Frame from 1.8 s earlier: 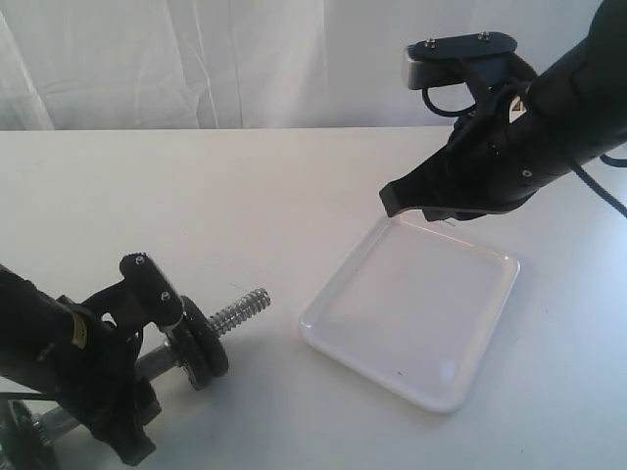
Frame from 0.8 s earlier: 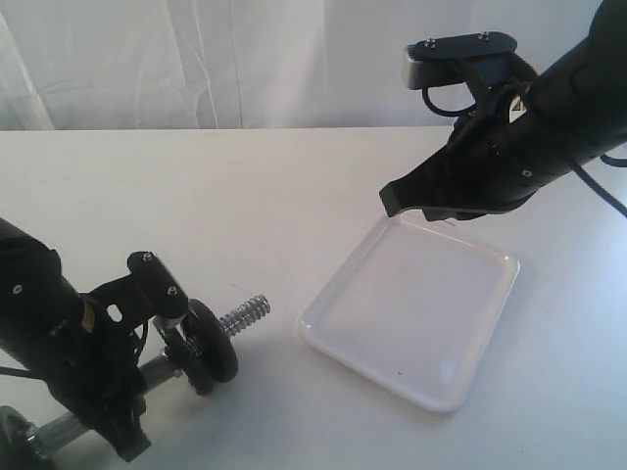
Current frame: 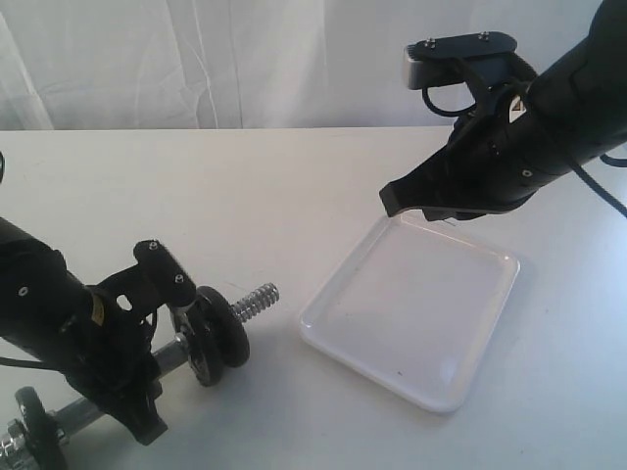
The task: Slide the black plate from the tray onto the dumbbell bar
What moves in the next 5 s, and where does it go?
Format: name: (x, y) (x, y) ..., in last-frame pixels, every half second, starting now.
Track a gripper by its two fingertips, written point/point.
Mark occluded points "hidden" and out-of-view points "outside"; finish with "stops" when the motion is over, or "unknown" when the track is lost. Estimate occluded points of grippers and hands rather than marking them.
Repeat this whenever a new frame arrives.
chrome dumbbell bar with black plates: (120, 385) (131, 364) (150, 352) (185, 320) (219, 288) (245, 265) (257, 255) (270, 244) stops
black weight plate: (222, 327) (231, 301) (246, 295) (273, 268) (300, 241) (319, 220) (326, 211) (334, 202) stops
robot's left gripper: (138, 369)/(158, 395) (148, 347)/(168, 372) (172, 329)/(193, 352) (213, 293)/(233, 313) (245, 262)/(264, 280) (268, 238)/(287, 254) (283, 224)/(303, 239) (289, 222)/(310, 234) (288, 224)/(309, 236) stops

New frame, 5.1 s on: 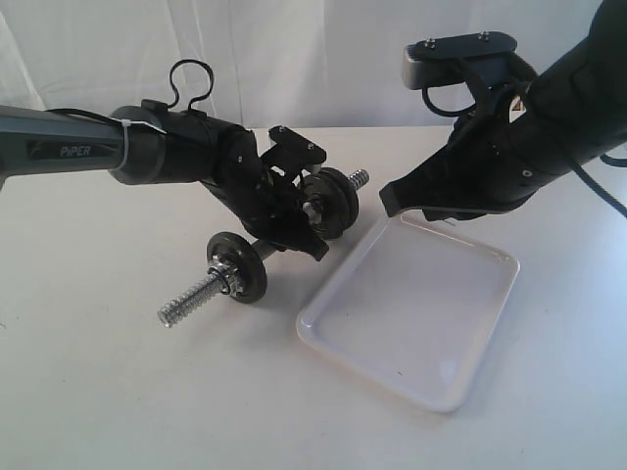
robot's left gripper: (288, 227)/(308, 239) (288, 228)/(309, 240) (288, 231)/(308, 243) (288, 243)/(308, 255) (287, 244)/(308, 256) (286, 242)/(309, 256) (279, 237)/(317, 259) (280, 233)/(318, 255) (280, 233)/(318, 255) (280, 233)/(318, 255) (277, 214)/(315, 238)

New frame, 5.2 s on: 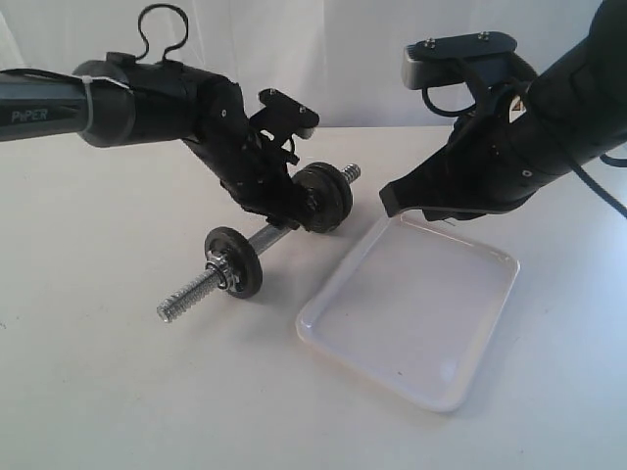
robot's left gripper: (269, 198)/(309, 221) (173, 115)/(177, 117) outside outside outside outside outside outside outside outside outside

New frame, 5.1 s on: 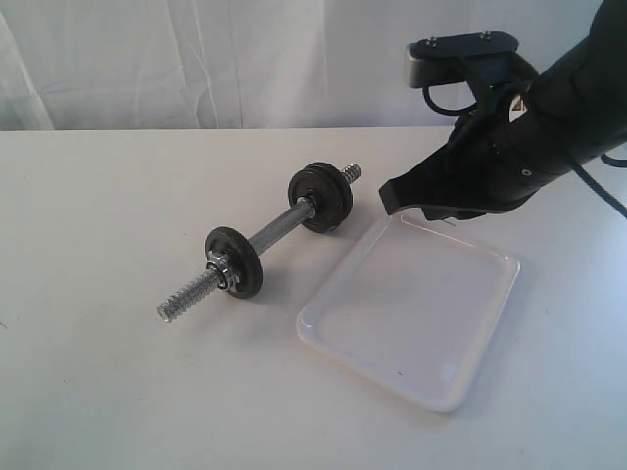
robot's right gripper: (426, 211)/(426, 211) (435, 187)/(435, 187) outside outside (614, 295)/(614, 295) (573, 409)/(573, 409) (612, 388)/(612, 388) outside outside outside outside

